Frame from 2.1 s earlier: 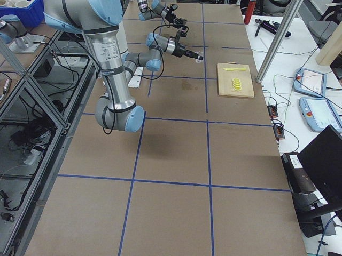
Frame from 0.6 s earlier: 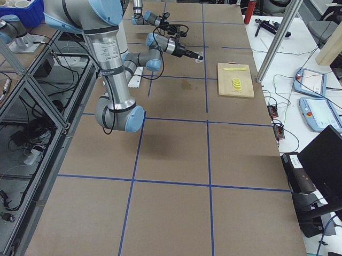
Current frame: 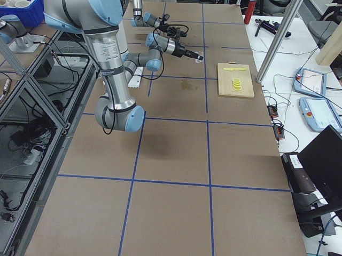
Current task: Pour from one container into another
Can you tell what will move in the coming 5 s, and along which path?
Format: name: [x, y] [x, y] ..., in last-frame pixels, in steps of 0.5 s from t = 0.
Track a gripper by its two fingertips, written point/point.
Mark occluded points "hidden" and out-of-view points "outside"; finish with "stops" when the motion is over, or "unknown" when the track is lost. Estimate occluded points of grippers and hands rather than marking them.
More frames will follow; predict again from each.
robot's left gripper: [180, 37]/[179, 38] [179, 38]/[179, 39] [179, 39]/[178, 40] [179, 39]/[178, 40] [179, 40]/[178, 41] [179, 40]/[178, 42] [179, 40]/[178, 42] [180, 37]/[176, 42] [180, 34]/[176, 39] [180, 29]/[176, 33] [184, 26]/[179, 30]

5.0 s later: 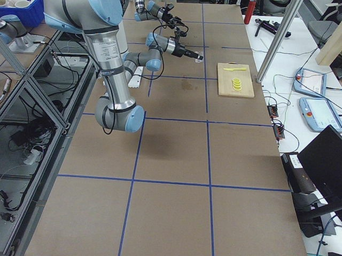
small clear glass cup: [199, 58] [199, 58] [199, 58] [199, 58] [199, 58] [198, 61] [197, 64] [195, 70] [189, 81] [183, 92] [181, 97]
robot's left gripper: [184, 26]/[179, 31] [193, 19]/[187, 25] [200, 13]/[193, 20] [203, 2]/[197, 9] outside outside/[185, 1] stops
robot's right gripper: [200, 58]/[203, 59] [200, 58]/[203, 59] [200, 58]/[203, 59] [200, 59]/[203, 59] [200, 58]/[203, 59] [200, 58]/[203, 59] [200, 59]/[203, 61] [196, 72]/[199, 74] [190, 83]/[191, 86] [185, 91]/[186, 96] [184, 96]/[185, 101]

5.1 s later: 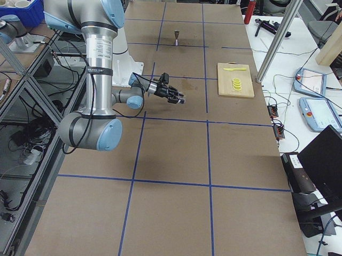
small clear glass cup: [181, 99] [179, 104] [178, 110] [177, 115] [176, 117] [176, 118] [176, 118] [176, 118] [176, 118] hidden hidden
robot's right gripper: [184, 97]/[184, 102] [183, 105]/[183, 110] [181, 111]/[181, 117] [180, 114]/[180, 119] [179, 111]/[179, 119] [178, 110]/[179, 120] [179, 108]/[180, 118] [181, 104]/[182, 114] [186, 103]/[188, 113] [194, 109]/[197, 120] [198, 118]/[202, 130]

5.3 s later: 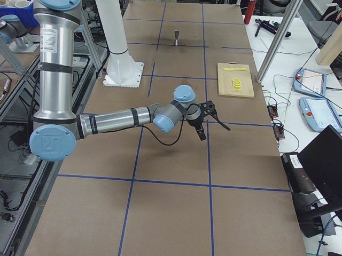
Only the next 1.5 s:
robot's right gripper: [199, 126]/[204, 139] [191, 147]/[197, 163] [184, 155]/[188, 172] [183, 156]/[186, 174]

